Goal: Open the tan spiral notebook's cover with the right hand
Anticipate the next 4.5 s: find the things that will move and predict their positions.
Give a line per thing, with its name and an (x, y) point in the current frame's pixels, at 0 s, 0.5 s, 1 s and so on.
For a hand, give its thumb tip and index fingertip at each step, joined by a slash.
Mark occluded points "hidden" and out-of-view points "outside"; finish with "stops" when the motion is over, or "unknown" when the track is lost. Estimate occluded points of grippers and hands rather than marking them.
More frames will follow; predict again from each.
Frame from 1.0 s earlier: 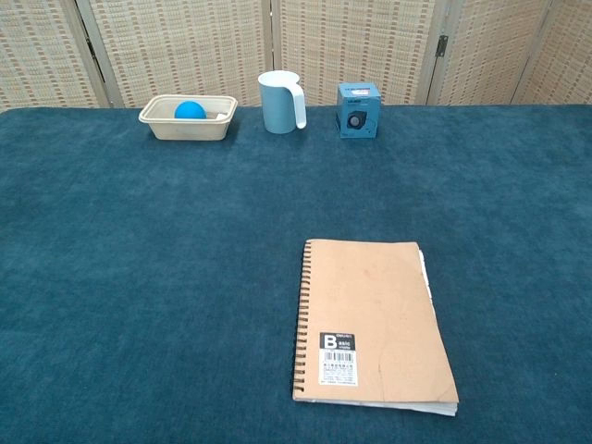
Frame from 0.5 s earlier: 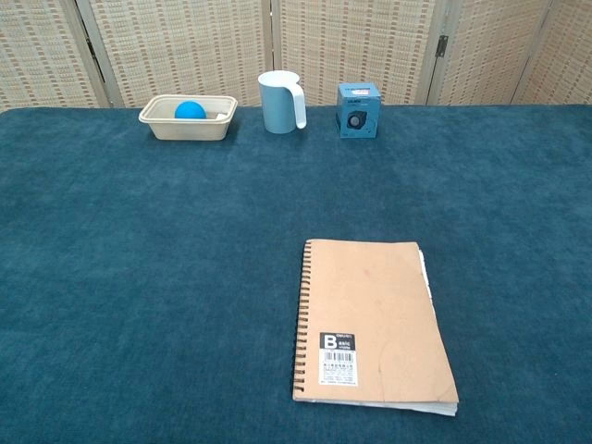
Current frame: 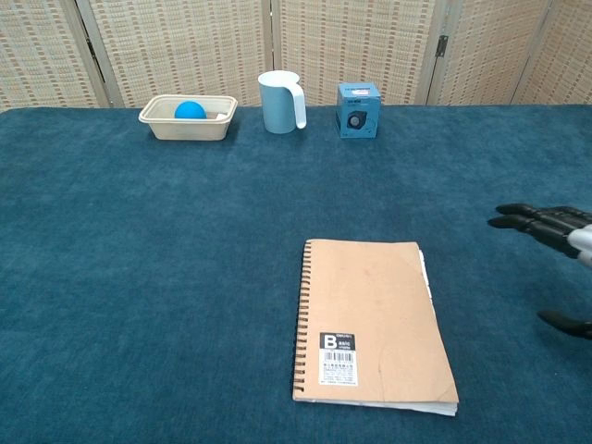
tan spiral notebook: (370, 324) (370, 324) (370, 324) (370, 324) (369, 324) (369, 319) (352, 315) (310, 321) (299, 319) (297, 315)
right robot hand: (539, 314)/(489, 222) (462, 308)/(414, 223) (450, 303)/(405, 221) (440, 303)/(399, 220) (430, 299)/(391, 219) (419, 292)/(377, 213) (361, 277)/(316, 193) (244, 250)/(201, 171) (231, 241)/(191, 164) (510, 173)/(464, 70)

